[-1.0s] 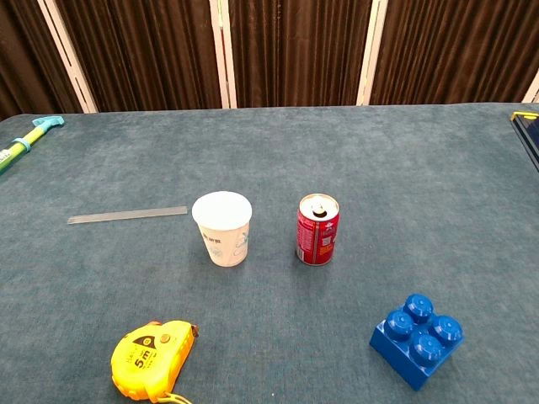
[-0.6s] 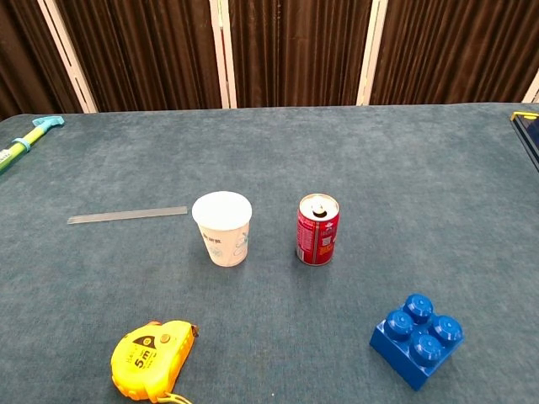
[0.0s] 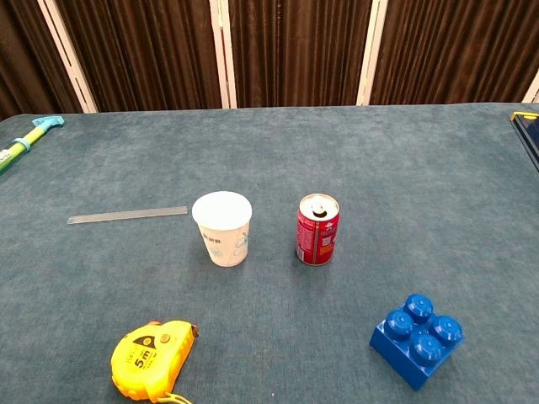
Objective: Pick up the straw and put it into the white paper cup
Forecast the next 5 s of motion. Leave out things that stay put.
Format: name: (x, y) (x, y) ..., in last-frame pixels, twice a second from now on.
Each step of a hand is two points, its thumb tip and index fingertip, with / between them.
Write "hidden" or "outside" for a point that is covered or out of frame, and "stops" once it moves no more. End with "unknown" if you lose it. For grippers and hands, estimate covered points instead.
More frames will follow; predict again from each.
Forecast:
translucent plastic straw: (127, 215) (127, 215) (127, 215) (127, 215) (127, 215) (127, 215) (127, 215) (127, 215) (127, 220) (126, 212) (176, 125)
five-fingered robot hand: outside outside (0, 164)/(5, 138) (64, 186)/(74, 166) (94, 205)/(101, 190) (111, 213)/(116, 200) (121, 220)/(126, 207) (120, 220)/(125, 210) (119, 221)/(122, 215) (116, 213)/(118, 207) (165, 139)/(166, 131)

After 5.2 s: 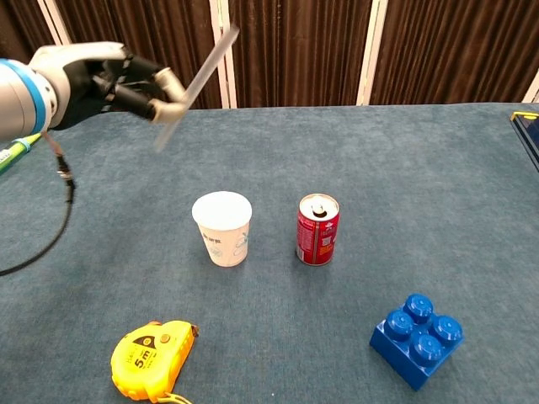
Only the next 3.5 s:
translucent plastic straw: (196, 90) (241, 90) (228, 116) (239, 148) (227, 187) stops
five-fingered robot hand: (184, 109)/(185, 100) (233, 123)/(233, 111) (223, 141)/(223, 130) (228, 163)/(236, 152) (216, 156)/(229, 140) (136, 166)/(161, 134) (44, 183)/(82, 136) outside

